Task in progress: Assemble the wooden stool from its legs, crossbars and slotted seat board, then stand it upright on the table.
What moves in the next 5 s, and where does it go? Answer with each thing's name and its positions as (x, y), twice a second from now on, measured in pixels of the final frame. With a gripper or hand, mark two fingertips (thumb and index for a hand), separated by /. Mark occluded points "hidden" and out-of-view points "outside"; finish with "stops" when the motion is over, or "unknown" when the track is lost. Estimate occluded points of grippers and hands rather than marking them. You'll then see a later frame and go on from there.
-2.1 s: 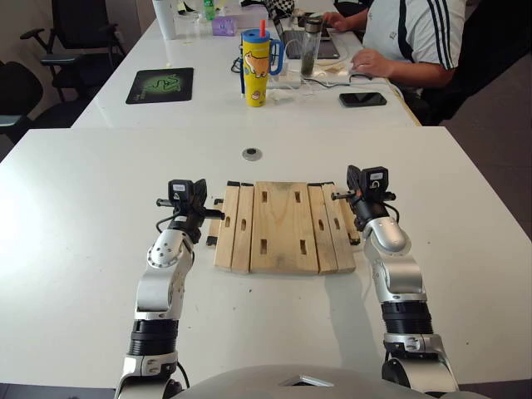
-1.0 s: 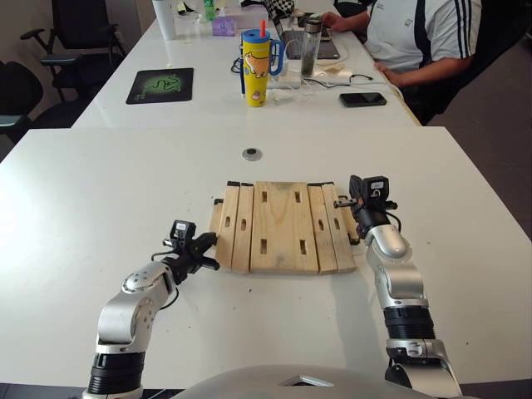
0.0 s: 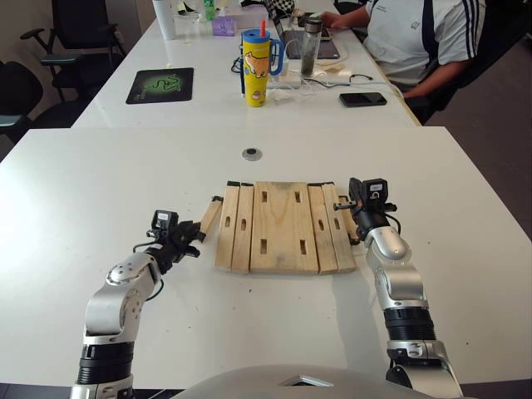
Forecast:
short wooden crossbar: (209, 219) (210, 202) (210, 184) (222, 171) (268, 178) (279, 185) (297, 177) (319, 185) (340, 200) (347, 204) (338, 202)
left gripper: (192, 222)/(202, 224) (194, 209)/(205, 212) (196, 196)/(209, 200) (208, 186)/(221, 192) (250, 191)/(262, 200) (254, 197)/(266, 207) (244, 191)/(260, 202) (212, 186)/(225, 191) (173, 183)/(182, 180) (168, 185)/(176, 182) (173, 185)/(181, 181)
right gripper: (351, 178)/(357, 180) (331, 179)/(338, 179) (311, 180)/(318, 179) (291, 177)/(299, 176) (277, 165)/(287, 165) (282, 161)/(294, 163) (302, 156)/(312, 155) (323, 167)/(333, 165) (343, 184)/(353, 182) (352, 188)/(362, 187) (336, 187)/(346, 185)

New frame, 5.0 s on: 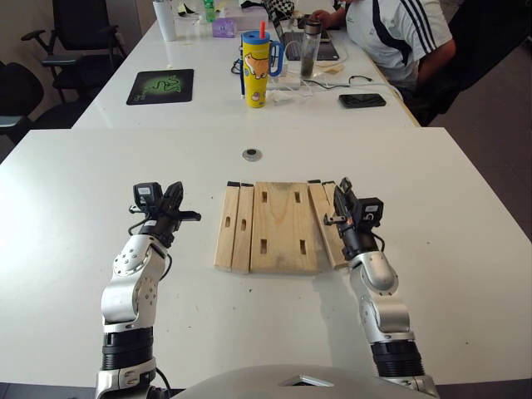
short wooden crossbar: (338, 202) (337, 205) (338, 205) (338, 207) (338, 206) (338, 206) (337, 206) (332, 207) (338, 206) (343, 201) (321, 161)
slotted wooden leg: (327, 224) (329, 225) (329, 225) (330, 227) (330, 226) (330, 226) (329, 226) (325, 227) (327, 226) (329, 221) (294, 170)
slotted wooden leg: (344, 225) (346, 225) (346, 225) (346, 225) (346, 225) (346, 225) (346, 225) (347, 225) (351, 224) stops
left gripper: (173, 185)/(181, 181) (175, 185)/(183, 181) (175, 184)/(182, 180) (175, 184)/(182, 180) (174, 184)/(181, 181) (170, 190)/(178, 187) (168, 196)/(175, 192) (170, 195)/(177, 191) (172, 194)/(180, 190) (174, 191)/(181, 187) (218, 190)/(226, 186)
right gripper: (336, 187)/(346, 185) (329, 197)/(346, 195) (339, 86)/(359, 81) (325, 131)/(340, 128) (347, 121)/(363, 119) (377, 179)/(394, 177) (328, 241)/(353, 233) (318, 263)/(342, 251) (317, 239)/(339, 235) (325, 231)/(341, 227) (290, 190)/(312, 179)
hand on the right: outside (388, 67)/(391, 78) (326, 17)/(319, 16) (328, 21)/(321, 21) (328, 22)/(321, 22) (325, 24)/(319, 25) (326, 23)/(319, 24) (326, 24)/(319, 25) (327, 22)/(320, 23) (336, 10)/(334, 4) (336, 12)/(335, 5)

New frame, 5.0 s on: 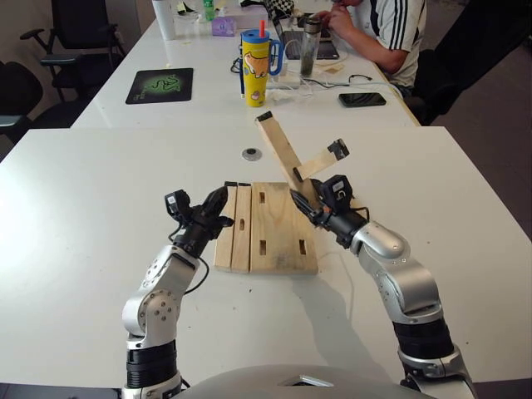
short wooden crossbar: (321, 161) (303, 165) (293, 173) (292, 172) (287, 169) (281, 160) (239, 135) (228, 103) (234, 87) (233, 78) (232, 77)
slotted wooden leg: (294, 170) (268, 173) (257, 178) (255, 176) (252, 173) (249, 170) (215, 157) (207, 133) (217, 123) (226, 120) (232, 121)
left gripper: (218, 190)/(226, 186) (232, 174)/(236, 163) (238, 165)/(244, 153) (241, 169)/(247, 158) (239, 170)/(245, 161) (236, 168)/(241, 159) (201, 155)/(204, 146) (192, 132)/(195, 121) (200, 124)/(203, 113) (207, 124)/(210, 113) (212, 129)/(215, 118)
right gripper: (290, 190)/(312, 179) (271, 196)/(292, 181) (265, 203)/(286, 186) (263, 201)/(284, 185) (261, 198)/(282, 181) (259, 194)/(278, 174) (286, 160)/(291, 165) (276, 146)/(276, 166) (272, 124)/(272, 151) (275, 112)/(277, 133) (277, 104)/(280, 124)
hand on the right: (336, 12)/(335, 5) (335, 12)/(333, 5) (334, 19)/(328, 21) (333, 20)/(327, 23) stops

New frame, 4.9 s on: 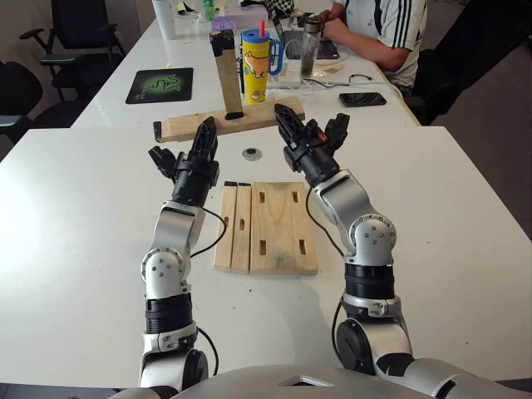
short wooden crossbar: (229, 76) (244, 84) (243, 86) (261, 88) (278, 111) (293, 139) (298, 147) (300, 150) (297, 157) (304, 159) (301, 155)
slotted wooden leg: (229, 120) (240, 127) (247, 129) (288, 114) (310, 130) (325, 153) (331, 155) (335, 153) (334, 159) (341, 163) (339, 160)
slotted wooden seat board: (282, 227) (282, 227) (282, 227) (282, 227) (280, 228) (278, 228) (285, 223) (292, 219) (290, 224) stops
left gripper: (209, 127)/(212, 116) (221, 136)/(225, 125) (234, 141)/(240, 130) (235, 143)/(240, 132) (223, 148)/(227, 139) (208, 154)/(212, 146) (206, 153)/(211, 146) (208, 153)/(213, 145) (211, 156)/(216, 149) (218, 160)/(223, 156) (254, 216)/(264, 216)
right gripper: (275, 104)/(278, 124) (283, 105)/(286, 122) (286, 101)/(289, 119) (319, 78)/(321, 93) (334, 93)/(338, 103) (344, 118)/(351, 125) (346, 121)/(358, 127) (346, 121)/(363, 126) (344, 129)/(361, 135) (353, 135)/(370, 141) (350, 128)/(366, 135)

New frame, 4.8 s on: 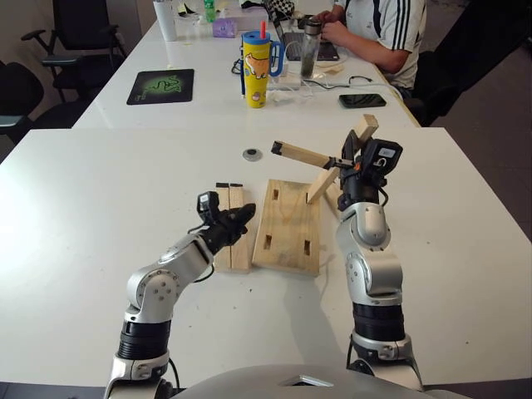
short wooden crossbar: (303, 155) (299, 155) (299, 146) (299, 138) (293, 125) (291, 156) (290, 187) (289, 219) (288, 222) (283, 193) (269, 175)
slotted wooden leg: (223, 226) (221, 227) (217, 225) (214, 224) stops
slotted wooden leg: (341, 160) (337, 160) (335, 150) (334, 141) (328, 127) (311, 143) (294, 159) (277, 175) (274, 178) (260, 167) (240, 171)
left gripper: (249, 205)/(255, 204) (262, 231)/(276, 234) (262, 220)/(277, 227) (263, 209)/(277, 219) (263, 214)/(276, 226) (264, 188)/(277, 200) (264, 163)/(278, 173) (264, 137)/(279, 147) (268, 145)/(283, 152) (252, 135)/(265, 138) (226, 145)/(235, 142)
right gripper: (352, 130)/(368, 136) (347, 126)/(363, 133) (346, 116)/(363, 121) (345, 105)/(363, 109) (343, 87)/(358, 92) (319, 103)/(335, 101) (295, 118)/(312, 109) (271, 134)/(288, 118) (267, 136)/(286, 121) (282, 106)/(290, 95) (292, 167)/(297, 154)

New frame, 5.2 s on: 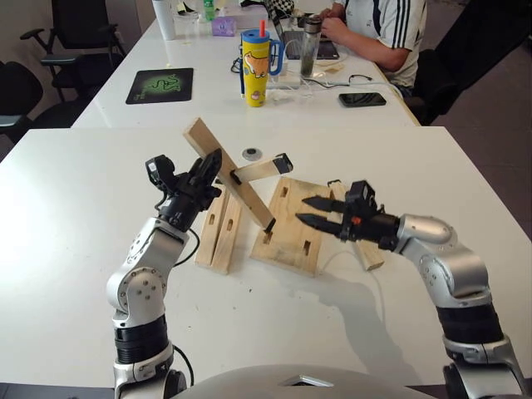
short wooden crossbar: (261, 170) (260, 182) (254, 184) (255, 183) (265, 184) (280, 195) (271, 193) (271, 201) (275, 209) stops
slotted wooden leg: (230, 176) (233, 193) (226, 198) (227, 197) (234, 193) (242, 192) (234, 190) (232, 195) (235, 196) stops
slotted wooden seat board: (294, 225) (294, 225) (294, 225) (293, 226) (291, 227) (290, 228) (278, 226) stops
left gripper: (212, 155)/(220, 149) (212, 173)/(221, 168) (202, 180)/(212, 175) (205, 179)/(215, 174) (215, 173)/(226, 169) (230, 175)/(242, 170) (223, 173)/(234, 170) (220, 179)/(233, 176) (225, 181)/(239, 184) (227, 180)/(243, 183) (228, 178)/(244, 180)
right gripper: (295, 215)/(302, 200) (295, 261)/(299, 244) (298, 265)/(303, 248) (294, 262)/(299, 245) (293, 260)/(298, 244) (293, 262)/(298, 245) (280, 254)/(288, 239) (306, 239)/(315, 228) (315, 230)/(324, 221) (313, 226)/(322, 217) (312, 225)/(322, 216)
hand on the left: (325, 17)/(320, 14) (325, 18)/(319, 15) (324, 19)/(319, 16) (323, 22)/(318, 18) (318, 28)/(312, 25) (317, 36)/(310, 32) stops
hand on the right: (328, 19)/(322, 22) (329, 18)/(322, 22) (327, 20)/(321, 23) (326, 22)/(319, 25) (323, 29)/(317, 32) (321, 37)/(314, 39) stops

